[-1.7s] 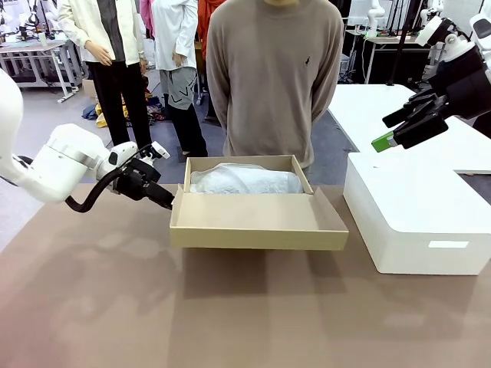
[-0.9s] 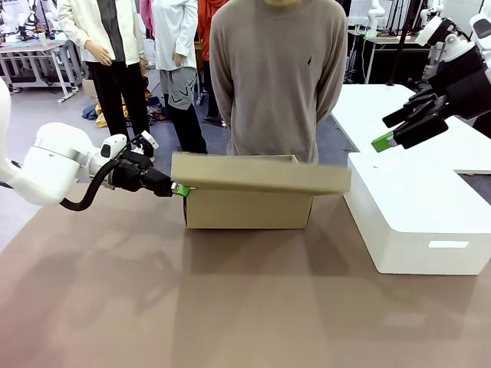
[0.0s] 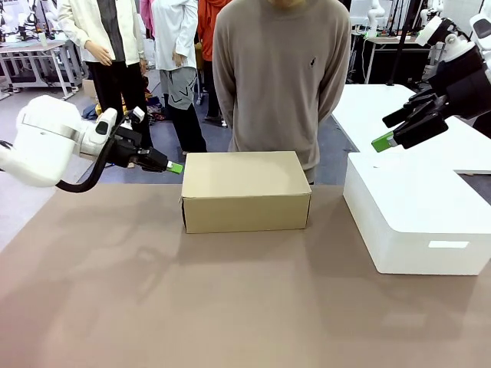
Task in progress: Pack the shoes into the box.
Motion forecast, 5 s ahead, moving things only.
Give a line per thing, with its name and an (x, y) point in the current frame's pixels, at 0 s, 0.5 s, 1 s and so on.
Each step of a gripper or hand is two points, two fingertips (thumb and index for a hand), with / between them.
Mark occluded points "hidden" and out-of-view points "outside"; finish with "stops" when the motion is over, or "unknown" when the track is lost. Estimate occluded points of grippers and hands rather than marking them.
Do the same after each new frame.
robot's left gripper: (182, 170)/(182, 170) (178, 171)/(178, 171) (178, 171)/(178, 171) (178, 171)/(178, 171) (170, 178)/(170, 178) (148, 179)/(149, 175) (120, 187)/(124, 172) (106, 198)/(112, 180) stops
robot's right gripper: (384, 125)/(375, 146) (384, 125)/(375, 146) (384, 125)/(375, 146) (384, 125)/(375, 146) (384, 125)/(375, 146) (379, 127)/(371, 148) (347, 126)/(343, 136) (307, 139)/(307, 139) (297, 141)/(297, 141) (298, 140)/(298, 140) (289, 141)/(289, 141)

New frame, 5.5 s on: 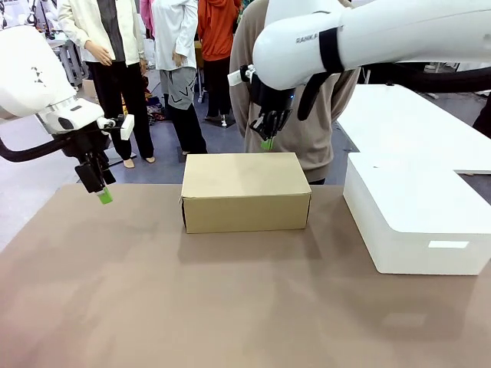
cardboard shoe box: (246, 193) (246, 193) (246, 193) (246, 194) (246, 194) (246, 194) (246, 194) (246, 194) (246, 194) (246, 185) (287, 109)
hand on the left: outside outside outside outside outside outside outside outside (171, 156)/(173, 168) (180, 164)/(175, 187) (237, 86)/(236, 116)
hand on the right: outside outside outside outside outside outside outside (322, 189)/(328, 195) outside (307, 166)/(314, 189) outside
robot's right gripper: (264, 148)/(264, 148) (252, 158)/(252, 158) (252, 172)/(251, 172) (251, 177)/(251, 177) (254, 158)/(254, 158) (262, 154)/(262, 154) (291, 159)/(287, 162) (325, 171)/(307, 184) (339, 195)/(314, 217) (337, 218)/(313, 241) (337, 219)/(313, 243)

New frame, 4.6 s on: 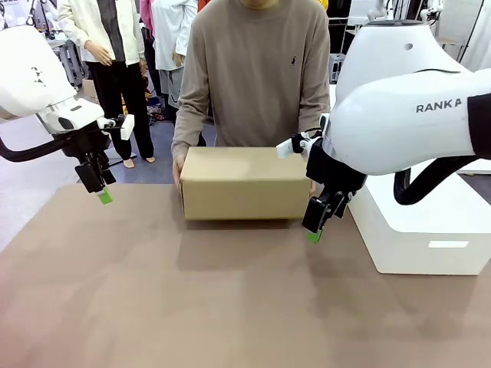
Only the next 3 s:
cardboard shoe box: (245, 183) (298, 90) hidden hidden hidden hidden hidden
hand on the left: (183, 163)/(178, 186) (250, 67)/(250, 99) outside outside outside outside (252, 159)/(249, 163)

